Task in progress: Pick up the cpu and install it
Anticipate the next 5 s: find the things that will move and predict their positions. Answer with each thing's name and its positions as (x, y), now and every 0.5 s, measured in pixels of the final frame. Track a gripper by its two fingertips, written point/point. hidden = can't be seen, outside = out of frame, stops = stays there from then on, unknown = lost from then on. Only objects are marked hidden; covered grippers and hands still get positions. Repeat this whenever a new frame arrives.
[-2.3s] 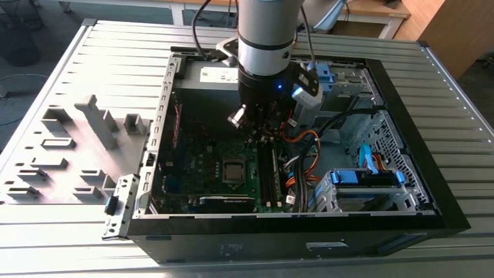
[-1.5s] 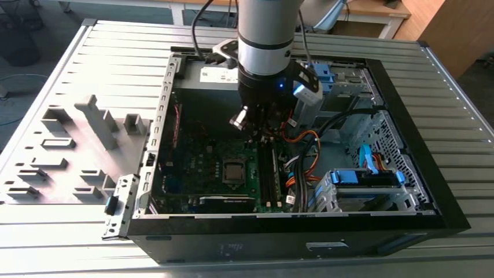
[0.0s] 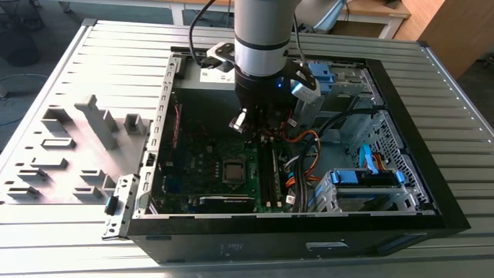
gripper: (257, 141)/(256, 141) (256, 142)/(256, 142) (255, 144)/(255, 144) (254, 146)/(254, 146) (253, 150)/(253, 150) (252, 151)/(252, 151) (250, 153)/(249, 153) (247, 156)/(247, 156) stops

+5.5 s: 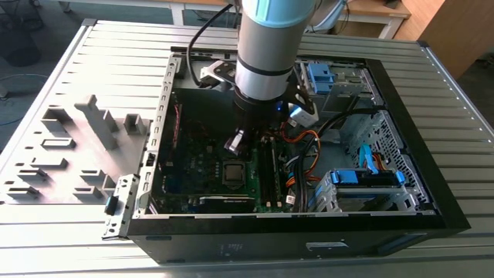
gripper: (249, 160)/(249, 160) (249, 161)/(249, 162) (249, 164)/(249, 164) (249, 165)/(249, 165) (249, 166)/(249, 166) (250, 167)/(249, 167) (250, 167)/(250, 167) (250, 168)/(250, 168) stops

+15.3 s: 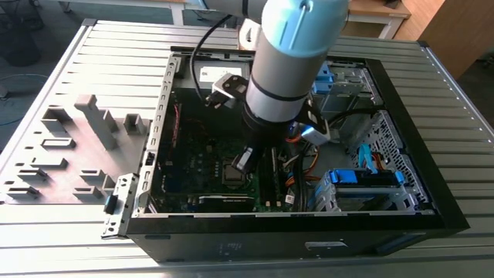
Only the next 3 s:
gripper: (254, 170)/(254, 170) (255, 165)/(254, 165) (253, 165)/(253, 165) (245, 163)/(245, 164) (240, 163)/(240, 163) (240, 158)/(240, 158) (240, 155)/(240, 155)

